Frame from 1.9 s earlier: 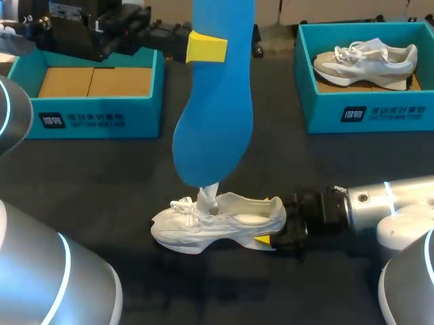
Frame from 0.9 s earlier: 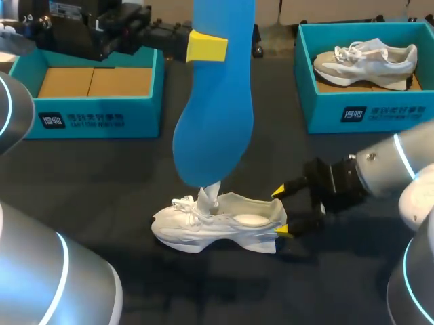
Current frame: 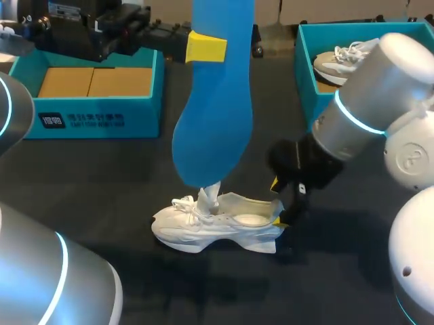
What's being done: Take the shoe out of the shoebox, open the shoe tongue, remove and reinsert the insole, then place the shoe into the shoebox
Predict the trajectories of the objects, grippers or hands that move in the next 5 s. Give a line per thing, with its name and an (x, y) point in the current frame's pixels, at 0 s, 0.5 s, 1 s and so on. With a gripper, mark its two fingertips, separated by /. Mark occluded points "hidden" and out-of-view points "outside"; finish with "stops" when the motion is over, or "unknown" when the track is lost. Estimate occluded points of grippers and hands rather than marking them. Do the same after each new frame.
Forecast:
white sneaker: (219, 223) (219, 223) (219, 223) (219, 223) (219, 223) (219, 223) (219, 223) (220, 219) (222, 213) (229, 210) (222, 210)
robot's right gripper: (277, 225)/(275, 193) (275, 227)/(277, 194) (271, 229)/(272, 195) (262, 213)/(262, 179) (249, 211)/(249, 178) (242, 219)/(244, 187) (238, 219)/(240, 198) (236, 207)/(237, 205) (241, 204)/(242, 203) (245, 201)/(246, 200) (242, 204)/(243, 203)

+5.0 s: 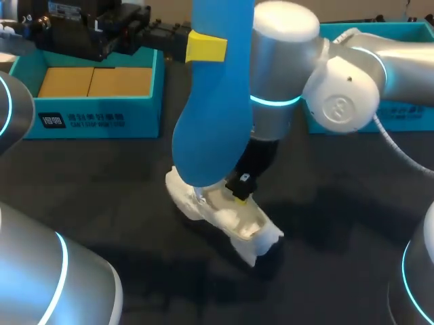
white sneaker: (222, 210) (226, 216) (233, 213) (238, 213) (241, 214) stops
robot's right gripper: (242, 204)/(243, 203) (241, 217)/(243, 217) (247, 216)/(248, 216) (252, 215)/(254, 215) (253, 218)/(254, 218) (253, 219)/(256, 219) (236, 206)/(263, 210) (249, 202)/(279, 208) (266, 167)/(288, 181) (279, 149)/(293, 167) (276, 138)/(286, 159)

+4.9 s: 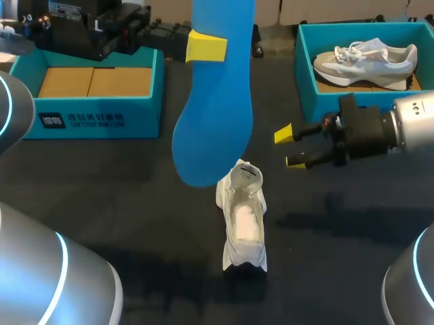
black and blue insole: (216, 89) (215, 75) (213, 60) (212, 46) (216, 70) (221, 94) (223, 117) (222, 135) (224, 143) (234, 144) (238, 142)
robot's left gripper: (226, 48)/(226, 49) (226, 45)/(225, 46) (214, 29)/(213, 31) (215, 38)/(215, 41) (226, 86)/(226, 89) (224, 115)/(223, 117) (222, 135)/(222, 136) (222, 155)/(222, 156) (224, 162)/(224, 163) (236, 157)/(236, 158) (241, 156)/(241, 157)
robot's right gripper: (275, 141)/(286, 162) (278, 131)/(287, 154) (278, 131)/(287, 153) (277, 130)/(287, 153) (277, 130)/(287, 153) (277, 130)/(287, 153) (277, 130)/(286, 153) (277, 130)/(286, 153) (277, 130)/(286, 153) (273, 129)/(282, 151) (268, 124)/(277, 147)

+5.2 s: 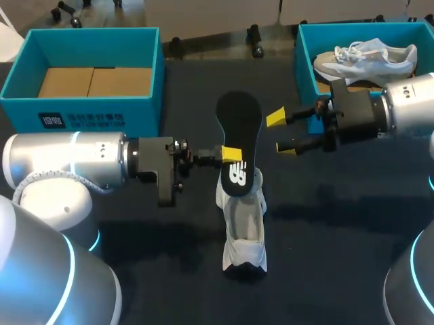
black and blue insole: (239, 142) (239, 143) (239, 143) (239, 143) (238, 143) (238, 142) (238, 138) (238, 138) (240, 146) (241, 151) (241, 151)
robot's left gripper: (241, 156)/(241, 157) (241, 156)/(240, 157) (241, 156)/(241, 157) (241, 156)/(240, 157) (241, 156)/(240, 157) (241, 156)/(240, 157) (240, 156)/(240, 157) (241, 154)/(240, 159) (222, 137)/(211, 158) (207, 124)/(186, 142) (212, 99)/(184, 118)
robot's right gripper: (267, 125)/(276, 147) (267, 118)/(276, 142) (248, 118)/(257, 143) (244, 125)/(250, 140) (243, 127)/(247, 138) (241, 127)/(244, 136) (241, 129)/(242, 132) (240, 130)/(241, 131) (244, 142)/(244, 142) (243, 146)/(244, 146) (243, 146)/(243, 147)

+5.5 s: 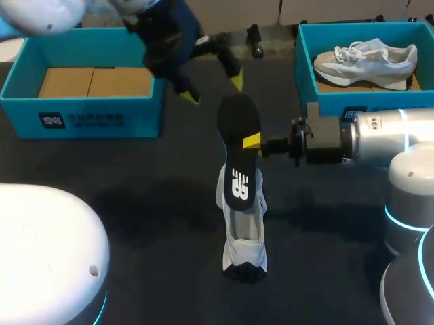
robot's left gripper: (238, 87)/(200, 100) (258, 84)/(214, 91) (266, 84)/(221, 80) (268, 69)/(223, 68) (250, 78)/(206, 86) (241, 90)/(204, 106) (217, 82)/(195, 109) (210, 104)/(196, 132) (204, 115)/(203, 144) (212, 117)/(214, 148) (224, 127)/(225, 148)

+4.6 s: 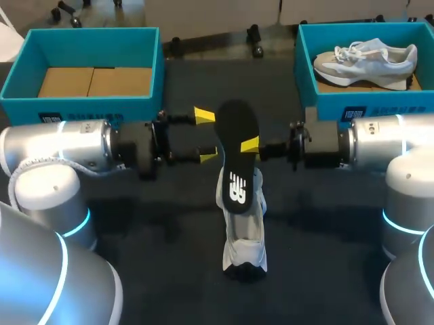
black and blue insole: (237, 155) (236, 156) (235, 157) (235, 157) (233, 157) (218, 167) (204, 176) (194, 194) (192, 216) (195, 231) (197, 246)
robot's left gripper: (214, 119)/(216, 149) (225, 129)/(226, 146) (230, 132)/(230, 142) (235, 134)/(234, 141) (237, 137)/(237, 139) (224, 145)/(224, 147) (204, 160)/(203, 162) (202, 175)/(202, 177) (193, 205)/(192, 207) (196, 217)/(195, 219) (203, 233)/(202, 235)
robot's right gripper: (241, 149)/(242, 150) (238, 151)/(239, 152) (238, 151)/(238, 152) (238, 151)/(238, 152) (239, 151)/(239, 152) (253, 148)/(257, 162) (277, 152)/(282, 168) (276, 163)/(284, 175) (309, 181)/(318, 183) (318, 184)/(327, 177) (326, 216)/(331, 191)

